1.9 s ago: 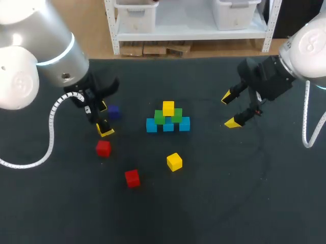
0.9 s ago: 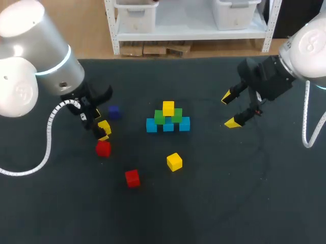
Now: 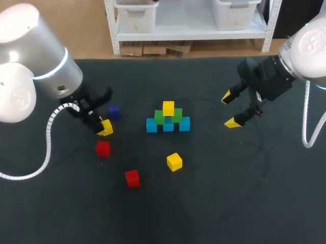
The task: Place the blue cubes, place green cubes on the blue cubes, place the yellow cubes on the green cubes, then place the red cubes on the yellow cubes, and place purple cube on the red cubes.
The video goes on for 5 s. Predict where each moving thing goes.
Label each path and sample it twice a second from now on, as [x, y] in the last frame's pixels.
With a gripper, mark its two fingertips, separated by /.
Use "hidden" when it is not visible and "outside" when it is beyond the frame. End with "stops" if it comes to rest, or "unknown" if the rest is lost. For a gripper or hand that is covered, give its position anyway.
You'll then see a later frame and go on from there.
yellow cube: [106, 128] [120, 116] [136, 110] [148, 106] [154, 106] [156, 106] stops
robot's left gripper: [100, 125]/[103, 132] [114, 113]/[115, 121] [130, 103]/[129, 111] [146, 102]/[145, 110] [150, 101]/[149, 109] [153, 102]/[152, 109] stops

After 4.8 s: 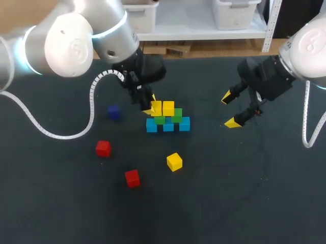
robot's left gripper: [153, 104]/[152, 111] [153, 104]/[152, 111] [153, 104]/[152, 111] [153, 103]/[152, 112] [153, 101]/[151, 111] [145, 102]/[144, 107] [145, 107]/[145, 107] [147, 107]/[147, 107] [148, 107]/[148, 107] [140, 101]/[140, 108] [120, 95]/[118, 118]

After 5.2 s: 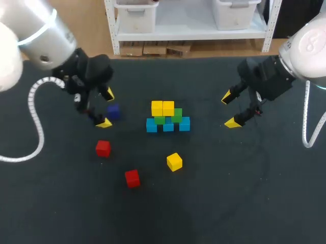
yellow cube: [175, 162] [175, 162] [175, 162] [175, 162] [175, 162] [175, 162] [175, 162] [174, 162] [179, 157] [193, 138] [198, 120]
robot's left gripper: [111, 99]/[108, 124] [96, 102]/[90, 129] stops
robot's right gripper: [228, 125]/[225, 103] [228, 125]/[225, 103] [222, 131]/[211, 106] [205, 157]/[181, 134] [191, 174]/[172, 150] [189, 173]/[174, 150] [183, 167]/[170, 150] [178, 165]/[172, 156] [183, 159]/[178, 151] [205, 139]/[203, 130] [199, 125]/[198, 116]

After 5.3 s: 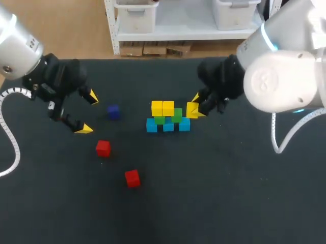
yellow cube: [193, 110] [186, 108] [182, 107] [180, 107] stops
robot's right gripper: [195, 114]/[195, 105] [189, 111]/[189, 103] [184, 110]/[184, 102] [182, 110]/[182, 102] [182, 110]/[183, 102] [182, 110]/[182, 103] [181, 110]/[181, 103] [181, 114]/[181, 98] [184, 113]/[185, 91] [199, 111]/[200, 101] [191, 105]/[191, 105]

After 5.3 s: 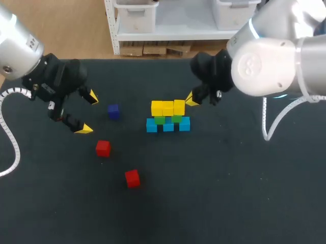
red cube: [103, 148] [103, 148] [103, 148] [103, 148] [103, 148] [103, 148] [103, 148] [103, 148] [104, 147] [105, 146] [109, 128]
robot's left gripper: [95, 103]/[89, 130] [95, 103]/[89, 130] [95, 103]/[89, 130] [95, 103]/[89, 130] [97, 103]/[91, 131] [103, 117]/[94, 145] [106, 130]/[96, 157] [106, 132]/[95, 158] [103, 137]/[96, 154] [103, 139]/[100, 147] [105, 123]/[103, 132]
robot's right gripper: [189, 103]/[189, 103] [189, 103]/[189, 103] [198, 109]/[198, 108] [212, 129]/[211, 110] [218, 142]/[219, 115] stops

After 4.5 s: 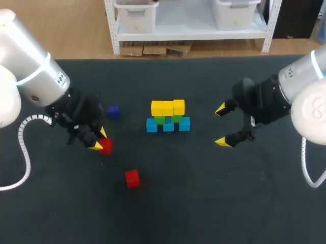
red cube: [105, 146] [109, 128] [121, 113] [139, 105] [149, 102] [158, 99] [164, 97] [163, 98] stops
robot's left gripper: [103, 139]/[100, 147] [105, 123]/[103, 132] [118, 102]/[116, 112] [138, 97]/[136, 107] [152, 93]/[150, 102] [159, 91]/[158, 100] [162, 90]/[161, 98] [160, 91]/[159, 99] [161, 91]/[160, 99] stops

